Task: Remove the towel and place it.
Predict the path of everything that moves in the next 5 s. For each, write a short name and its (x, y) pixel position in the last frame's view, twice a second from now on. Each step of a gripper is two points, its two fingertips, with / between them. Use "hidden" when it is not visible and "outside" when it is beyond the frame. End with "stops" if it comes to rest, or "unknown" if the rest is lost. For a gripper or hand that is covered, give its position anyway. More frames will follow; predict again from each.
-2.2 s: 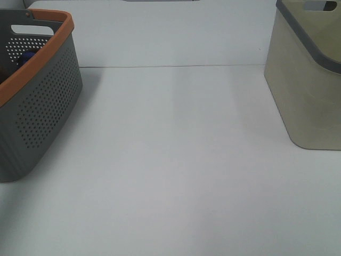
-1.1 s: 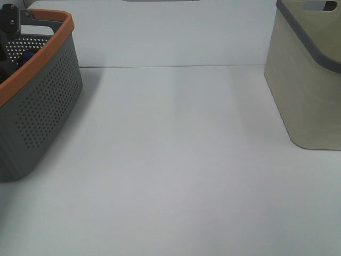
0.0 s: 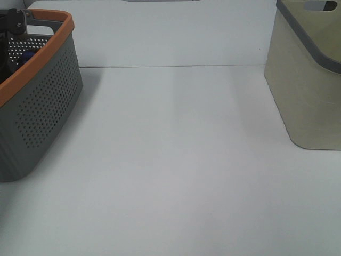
brown towel: (3, 76) (6, 63) (10, 51) (11, 37) (55, 34) (120, 40) (176, 51) (172, 52) (170, 53) (181, 53) (173, 56)
right gripper: outside outside outside outside outside outside outside outside (258, 85)/(282, 66) (227, 89)/(249, 74) (212, 76)/(230, 60)

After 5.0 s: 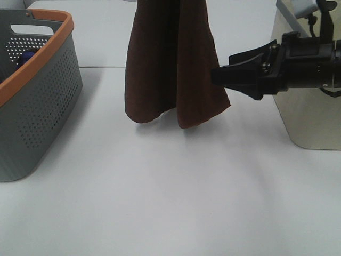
brown towel: (173, 56) (172, 55) (171, 56) (171, 57) (171, 59) (172, 59) (180, 52) (185, 41) (185, 50) (184, 87) (180, 102)
left gripper: outside outside outside outside outside outside outside outside (138, 25)/(142, 23) (127, 81)/(131, 79) (120, 113)/(124, 111)
right gripper: (212, 76)/(230, 60) (193, 92)/(214, 74) (190, 105)/(213, 85) (194, 109)/(210, 95) (198, 113)/(208, 104) (211, 105)/(215, 102) (239, 75)/(242, 70) outside (226, 23)/(223, 19) (237, 74)/(233, 71) (232, 106)/(228, 102)

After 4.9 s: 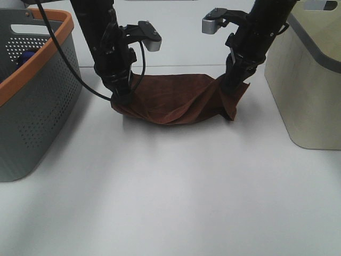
brown towel: (179, 99) (181, 111) (171, 125) (167, 131) stops
left gripper: (120, 105)/(125, 103) (117, 134)/(122, 131) (101, 152)/(105, 149) (95, 130)/(100, 127) (97, 82)/(102, 77) (98, 35)/(105, 28) outside outside outside outside outside
right gripper: (227, 92)/(223, 89) (245, 142)/(240, 139) (249, 160)/(254, 157) outside outside outside outside outside outside outside outside

